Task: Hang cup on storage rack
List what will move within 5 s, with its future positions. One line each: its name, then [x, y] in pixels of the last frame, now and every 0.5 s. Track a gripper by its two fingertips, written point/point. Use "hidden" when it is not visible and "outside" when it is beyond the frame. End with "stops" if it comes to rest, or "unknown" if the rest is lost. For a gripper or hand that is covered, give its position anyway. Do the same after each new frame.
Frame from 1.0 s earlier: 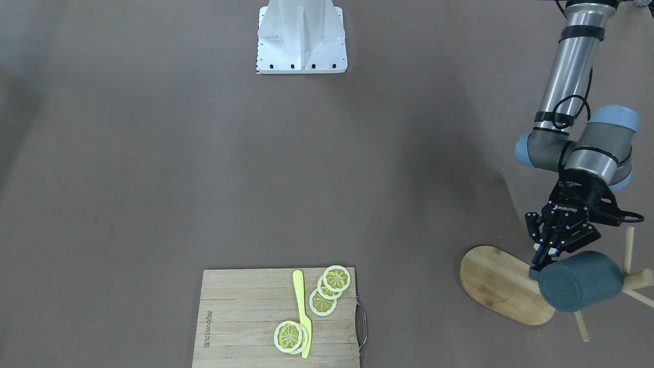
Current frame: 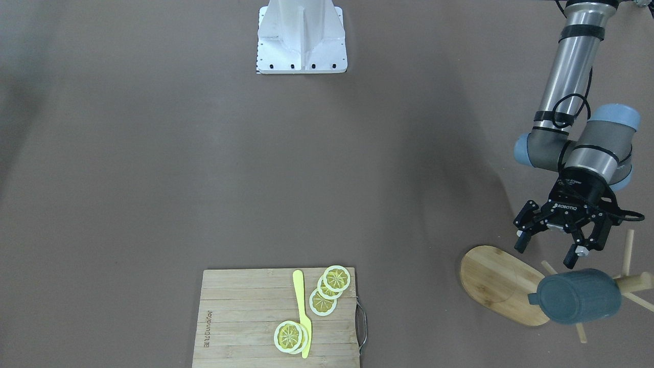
robot's left gripper: [519, 252]/[564, 266] [524, 238]/[573, 249] [538, 203]/[584, 205] [551, 175]/[571, 157] [588, 179]/[570, 155] [645, 196]/[603, 178] outside outside outside outside outside

